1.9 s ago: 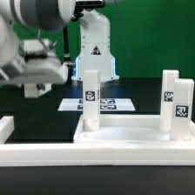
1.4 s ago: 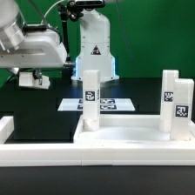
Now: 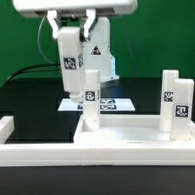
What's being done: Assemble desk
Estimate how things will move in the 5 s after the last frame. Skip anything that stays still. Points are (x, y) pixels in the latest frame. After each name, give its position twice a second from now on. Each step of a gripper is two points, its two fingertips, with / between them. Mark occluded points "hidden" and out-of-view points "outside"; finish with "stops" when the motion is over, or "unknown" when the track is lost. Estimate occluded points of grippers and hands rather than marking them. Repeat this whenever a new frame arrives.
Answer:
white desk leg: (73, 63) (72, 69) (81, 76) (84, 87) (86, 98) (87, 105) (89, 105) stops
gripper: (58, 37)/(75, 36) (63, 45)/(80, 45) (73, 50)/(91, 50) (77, 63)/(94, 63) (79, 73)/(96, 74) (81, 80)/(98, 81) (84, 82)/(101, 84) (78, 82)/(107, 84) (74, 81)/(112, 84) (59, 64)/(98, 65) (68, 63)/(107, 60)

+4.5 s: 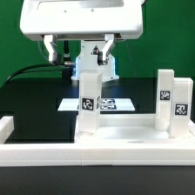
gripper: (59, 64)/(98, 65) (68, 63)/(107, 60) (74, 80)/(112, 79) (84, 81)/(102, 81) (86, 80)/(100, 82) (88, 81)/(93, 83) (90, 81)/(90, 84) (85, 83)/(97, 88) (79, 85)/(102, 89) (74, 92)/(110, 92) (78, 93)/(102, 92)

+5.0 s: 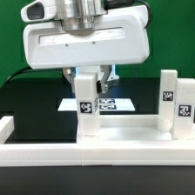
gripper: (78, 93)/(102, 92) (86, 92)/(99, 94) (96, 92)/(98, 95) (99, 92)/(101, 97) (82, 87)/(106, 90) (68, 92)/(104, 92) (75, 93)/(97, 93) (80, 93)/(91, 94) (84, 93)/(84, 95) (81, 93)/(86, 97) (77, 92)/(97, 96)

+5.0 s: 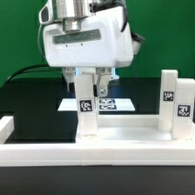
white desk leg: (86, 107) (86, 107) (88, 107) (90, 107) (90, 108) (90, 108) (91, 108) (92, 108) (90, 109) stops
gripper: (77, 92)/(97, 96) (68, 94)/(103, 93) (79, 93)/(92, 94) (85, 94)/(87, 96) (89, 94)/(84, 96) (90, 95)/(104, 95) (82, 93)/(114, 93) (86, 93)/(106, 92) (86, 93)/(91, 95) (91, 94)/(86, 96) (88, 95)/(100, 98)

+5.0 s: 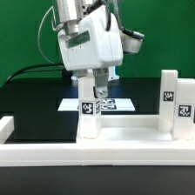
gripper: (88, 95)/(100, 98) (73, 94)/(100, 94) (68, 93)/(90, 93) (75, 93)/(84, 93) (88, 94)/(84, 96) (91, 93)/(87, 97) (92, 95)/(106, 97) (83, 93)/(115, 94) (89, 94)/(101, 96) (96, 95)/(94, 98) (96, 94)/(90, 99)

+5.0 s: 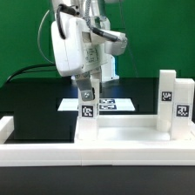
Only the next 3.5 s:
gripper: (96, 94)/(90, 99) (87, 95)/(103, 97) (70, 97)/(105, 94) (77, 96)/(94, 95) (84, 94)/(91, 96) (91, 92)/(86, 96) (92, 91)/(82, 99) (96, 51)/(83, 52)

